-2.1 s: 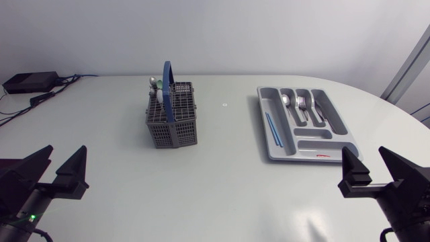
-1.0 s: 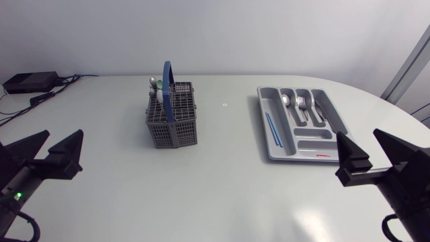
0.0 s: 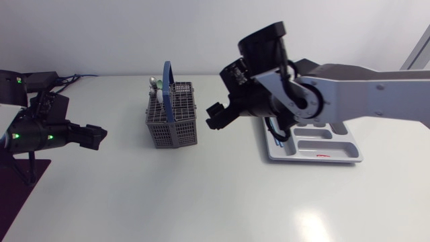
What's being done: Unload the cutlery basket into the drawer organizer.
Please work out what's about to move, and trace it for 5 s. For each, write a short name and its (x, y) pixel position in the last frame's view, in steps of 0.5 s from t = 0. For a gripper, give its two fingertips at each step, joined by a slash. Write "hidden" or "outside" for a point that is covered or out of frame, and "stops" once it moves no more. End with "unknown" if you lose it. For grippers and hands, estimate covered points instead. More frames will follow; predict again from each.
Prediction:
gray cutlery basket with blue handle: (172, 113) (172, 113) (172, 113) (179, 120) (190, 131) (201, 142) (203, 145) (202, 144) (200, 141) (193, 139) (187, 136)
slender metal spoon: (156, 92) (156, 92) hidden hidden hidden (166, 135) (166, 135) (165, 135) (163, 136) (156, 145) (153, 148)
round metal spoon: (156, 101) (156, 101) (156, 101) (162, 110) (172, 125) (182, 141) (184, 144) (184, 143) (183, 143) stops
white plastic spoon: (163, 104) hidden hidden hidden hidden (198, 145) (198, 145) (198, 144) (197, 142) (196, 141) (191, 139)
green plastic spoon: (162, 93) (162, 93) hidden hidden hidden (175, 133) (175, 133) (175, 133) (172, 134) (164, 140) (160, 142)
robot's left gripper: (82, 132)/(111, 138) (84, 132)/(111, 138) (83, 132)/(110, 138) (83, 131)/(110, 137) (89, 132)/(116, 138) (98, 126)/(123, 136) (137, 120)/(149, 126) (158, 135)/(160, 136) (163, 137)/(165, 138) (151, 146)/(153, 148) (147, 147)/(148, 149)
robot's right gripper: (211, 113)/(233, 99) (171, 111)/(190, 99) (157, 108)/(173, 100) (175, 117)/(180, 114) (225, 141)/(229, 137) (240, 143)/(254, 121) (257, 158)/(262, 151) (250, 157)/(253, 154) (240, 146)/(243, 144) (231, 131)/(234, 129) (230, 126)/(233, 123)

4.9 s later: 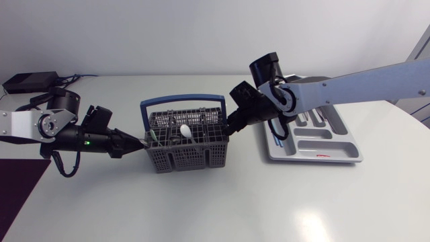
slender metal spoon: (153, 149) (153, 146) (154, 145) (154, 145) (154, 145) (154, 145) (154, 145) (157, 145) (146, 138) (137, 126) (139, 113)
robot's left gripper: (147, 148)/(149, 149) (148, 142)/(149, 144) (142, 138)/(144, 140) (130, 123)/(135, 142) (141, 129)/(140, 155) (148, 129)/(144, 147) (147, 137)/(146, 140) (147, 139)/(147, 139) (137, 130)/(137, 130) (129, 118)/(129, 118) (119, 102)/(119, 102)
robot's right gripper: (227, 124)/(230, 122) (229, 142)/(232, 139) (233, 142)/(240, 136) (238, 154)/(255, 137) (238, 159)/(256, 138) (235, 161)/(253, 140) (236, 163)/(253, 142) (238, 167)/(255, 146) (239, 168)/(256, 147) (240, 170)/(257, 147) (240, 168)/(258, 143)

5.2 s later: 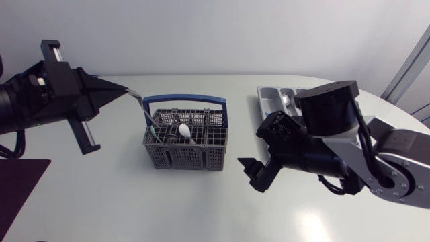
slender metal spoon: (143, 108) (189, 120) (221, 105) (233, 111) (235, 115) (236, 118) stops
robot's left gripper: (131, 97)/(131, 97) (176, 109)/(176, 109) (205, 96)/(205, 96) (219, 103)/(219, 103) (219, 107)/(219, 107) (220, 110)/(220, 110) stops
robot's right gripper: (237, 162)/(258, 136) (224, 143)/(250, 117) (222, 127)/(247, 106) (224, 121)/(238, 108) (231, 114)/(239, 107) (232, 119)/(239, 113) (233, 119)/(237, 115) (235, 122)/(238, 119) (232, 125)/(251, 108) (234, 125)/(249, 111) (237, 122)/(242, 117)

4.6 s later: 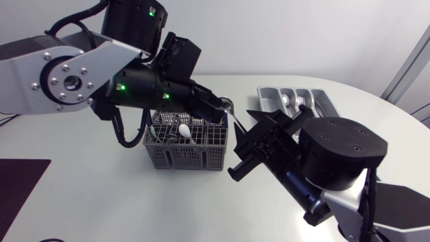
slender metal spoon: (236, 119) (237, 120) (238, 122) (239, 123) (240, 122) (240, 130) (268, 135) (302, 140) (318, 142) (324, 145) (323, 152)
robot's left gripper: (221, 110)/(221, 110) (222, 111)/(222, 111) (222, 112)/(222, 112) (223, 114)/(223, 114) (222, 114)/(223, 114) (216, 107)/(226, 112) (179, 86)/(196, 95) (165, 111)/(175, 131) (166, 118)/(170, 142) (170, 123)/(171, 147) (171, 127)/(170, 152)
robot's right gripper: (235, 124)/(248, 112) (237, 123)/(242, 118) (237, 127)/(240, 124) (239, 126)/(240, 124) (241, 124)/(241, 124) (241, 130)/(242, 129) (276, 137)/(276, 136) (300, 143)/(300, 143) (319, 148)/(319, 147) (324, 148)/(324, 148) (325, 157)/(325, 141)

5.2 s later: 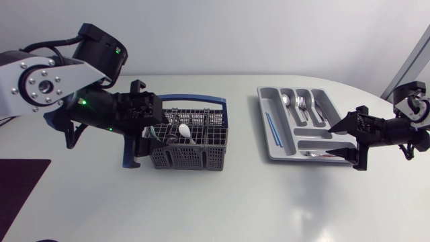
round metal spoon: (179, 145) (179, 145) (179, 145) (174, 137) (169, 130) (179, 119) (195, 112) (236, 118) (243, 120) (245, 124) (248, 127)
robot's left gripper: (168, 128)/(167, 153) (174, 137)/(173, 154) (174, 140)/(174, 143) (173, 138)/(173, 139) (164, 122)/(164, 123) (154, 119)/(154, 120) (185, 104)/(185, 104) (219, 113)/(219, 113) (226, 115)/(227, 115) (228, 118)/(228, 118) (231, 122)/(231, 122)
robot's right gripper: (325, 155)/(327, 134) (307, 174)/(312, 145) (298, 181)/(304, 149) (296, 180)/(303, 148) (293, 184)/(300, 150) (281, 178)/(294, 142) (270, 153)/(292, 121) (251, 139)/(272, 114) (238, 139)/(250, 122) (239, 134)/(249, 121) (239, 131)/(247, 120)

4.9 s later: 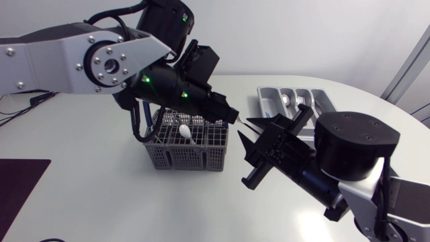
round metal spoon: (248, 126) (247, 131) (254, 127) (270, 128) (303, 138) (316, 140) (322, 138) (329, 136) (328, 139) (329, 144) (327, 152)
white plastic spoon: (190, 138) (190, 138) (190, 138) (190, 138) (190, 138) (190, 138) (190, 138) (193, 140) (194, 138) (189, 132) (183, 128)
robot's left gripper: (231, 120)/(231, 121) (230, 126)/(231, 126) (229, 124)/(232, 126) (186, 95)/(206, 106) (163, 109)/(181, 121) (173, 135)/(191, 145) (181, 131)/(195, 138) (190, 139)/(194, 141) (193, 140)/(194, 140) (187, 131)/(188, 131) (179, 128)/(180, 128)
robot's right gripper: (238, 132)/(247, 120) (241, 129)/(244, 126) (241, 128)/(242, 128) (264, 126)/(264, 126) (298, 139)/(298, 139) (309, 142)/(309, 142) (316, 140)/(316, 140) (324, 140)/(324, 140) (323, 141)/(323, 141) (325, 148)/(326, 144) (327, 151)/(330, 131)

